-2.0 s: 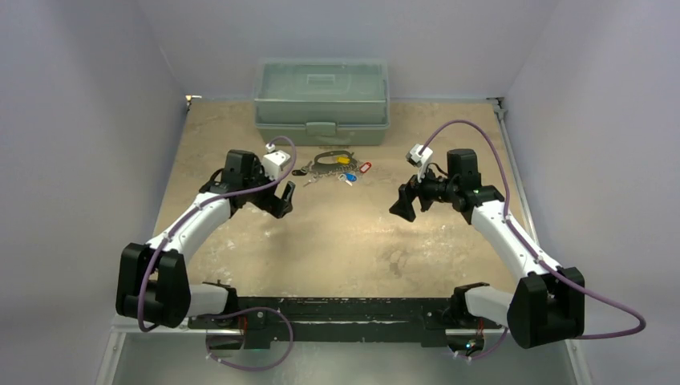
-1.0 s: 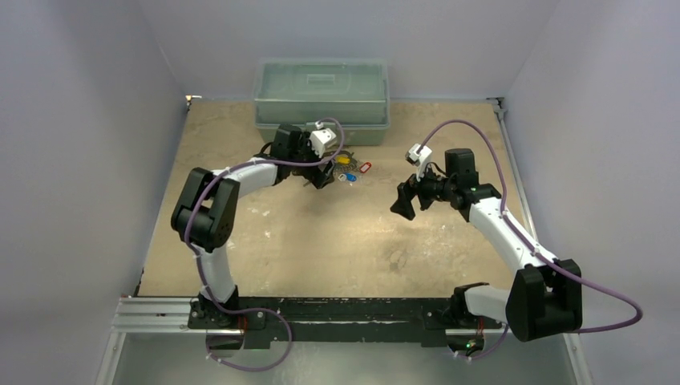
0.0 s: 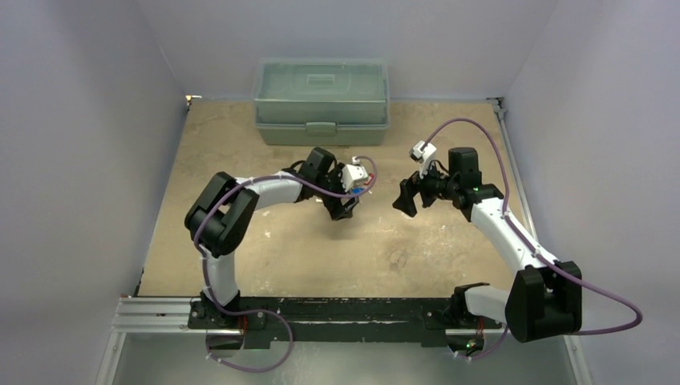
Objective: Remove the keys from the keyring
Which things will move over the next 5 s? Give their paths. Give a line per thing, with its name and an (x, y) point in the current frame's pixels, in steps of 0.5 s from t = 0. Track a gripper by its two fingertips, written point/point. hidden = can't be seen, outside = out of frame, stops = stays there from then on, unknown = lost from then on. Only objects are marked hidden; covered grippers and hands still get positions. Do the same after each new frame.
metal keyring with keys and coloured tags: (341, 184) (347, 220) (347, 222) (347, 222) (347, 222) (349, 219) (350, 212) (337, 220) (346, 226) (350, 225) (354, 224)
robot's left gripper: (343, 194)/(352, 216) (337, 218)/(341, 242) (318, 214)/(320, 228) (327, 226)/(326, 236) (329, 235)/(329, 237) (332, 227)/(332, 228) (334, 212)/(333, 213) (338, 221)/(336, 221) (344, 215)/(343, 215) stops
robot's right gripper: (393, 204)/(411, 185) (394, 203)/(411, 184) (391, 203)/(407, 184) (382, 186)/(397, 169) (378, 183)/(393, 166) (373, 186)/(385, 169) (372, 185)/(382, 167) (372, 197)/(376, 175) (358, 221)/(357, 193) (349, 226)/(347, 206) (346, 224)/(345, 218)

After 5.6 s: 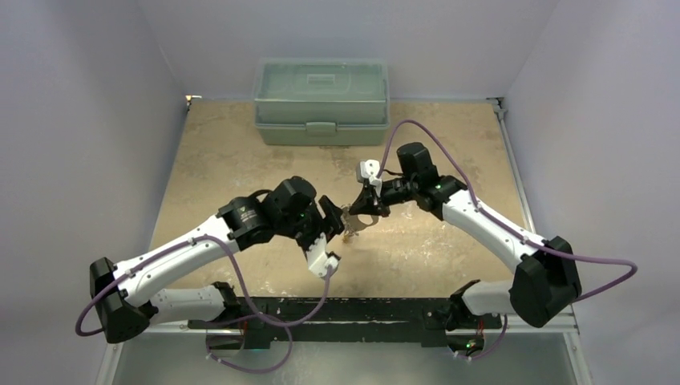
metal keyring with keys and coloured tags: (358, 222) (356, 228) (345, 251) stops
robot's left gripper: (342, 213)/(326, 231) (325, 212)/(315, 240) (337, 235)/(323, 258) (335, 251)/(332, 255) (335, 244)/(322, 261) (341, 250)/(334, 259) (331, 256)/(330, 258) (339, 238)/(326, 258) (348, 246)/(340, 258) (343, 251)/(341, 255) (339, 248)/(337, 251)
robot's right gripper: (349, 211)/(349, 211) (349, 228)/(348, 227) (342, 246)/(341, 245) (342, 248)/(342, 247) (343, 248)/(342, 247) (342, 251)/(342, 250) (347, 248)/(346, 247) stops

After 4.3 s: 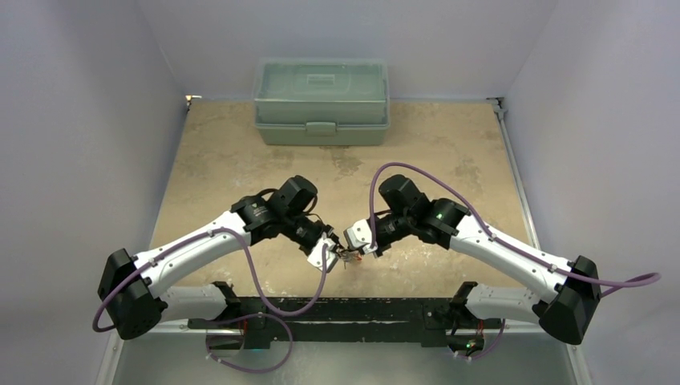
robot's left gripper: (345, 251)/(342, 256) (341, 249)/(339, 252) (335, 249)/(333, 252) (332, 251)/(331, 253) (338, 247)/(332, 262) (344, 236)/(341, 260) (345, 244)/(345, 248) (339, 245)/(338, 248) stops

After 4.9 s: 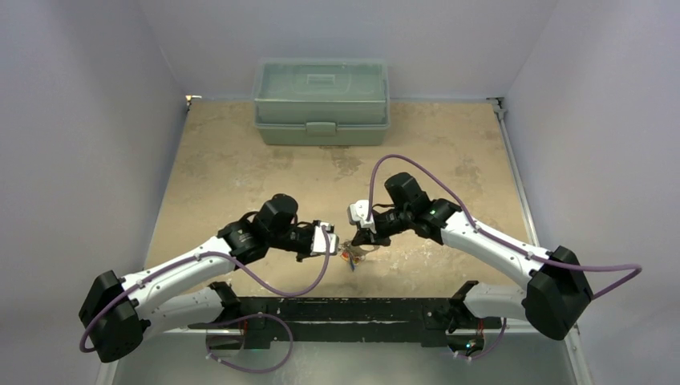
robot's right gripper: (352, 244)/(352, 243) (353, 251)/(349, 234) (351, 236)/(349, 220) (353, 228)/(352, 216) (349, 242)/(347, 232) (343, 243)/(341, 236) (342, 242)/(341, 235) (342, 242)/(342, 239) (341, 238)/(341, 237) (340, 230)/(340, 230) (339, 229)/(339, 229)

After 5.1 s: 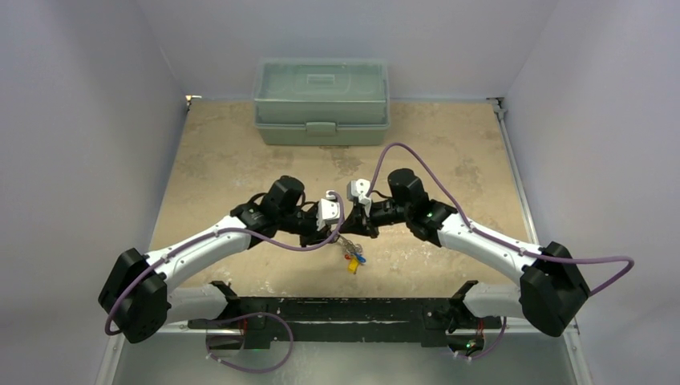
metal keyring with keys and coloured tags: (348, 249) (347, 247) (346, 245) (346, 242) (344, 239) (339, 236) stops
robot's left gripper: (334, 238)/(335, 240) (338, 240)/(338, 242) (340, 243)/(340, 244) (331, 237)/(331, 239) (332, 214)/(332, 216) (331, 216)/(331, 218) (333, 217)/(333, 219) (333, 217)/(333, 219) (331, 220)/(331, 222) (328, 228)/(328, 229) (329, 226)/(329, 227)
robot's right gripper: (338, 230)/(338, 229) (337, 228)/(337, 227) (337, 227)/(337, 227) (341, 223)/(341, 223) (347, 230)/(347, 229) (345, 225)/(345, 213) (341, 224)/(341, 213) (339, 220)/(339, 219) (340, 219)/(340, 219) stops

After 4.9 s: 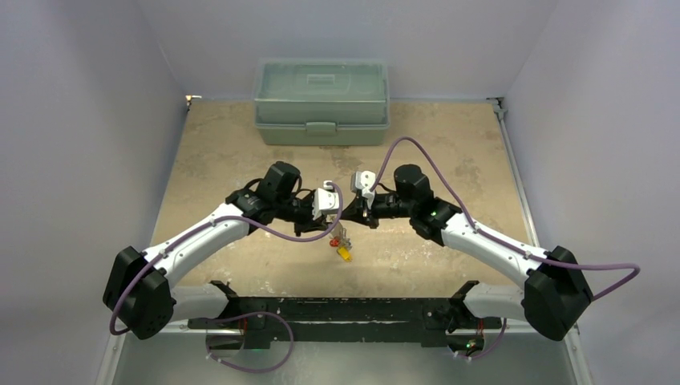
robot's left gripper: (328, 226)/(329, 228) (331, 222)/(331, 224) (333, 220)/(334, 222) (334, 217)/(335, 219) (334, 213)/(335, 215) (333, 205)/(333, 207) (329, 205)/(329, 207) (329, 211)/(329, 213) stops
robot's right gripper: (339, 215)/(339, 215) (341, 208)/(341, 207) (342, 204)/(342, 204) (344, 201)/(345, 200) (346, 199)/(346, 198) (344, 199)/(344, 198) (341, 206)/(341, 205) (340, 211)/(340, 211) (340, 214)/(340, 214) stops

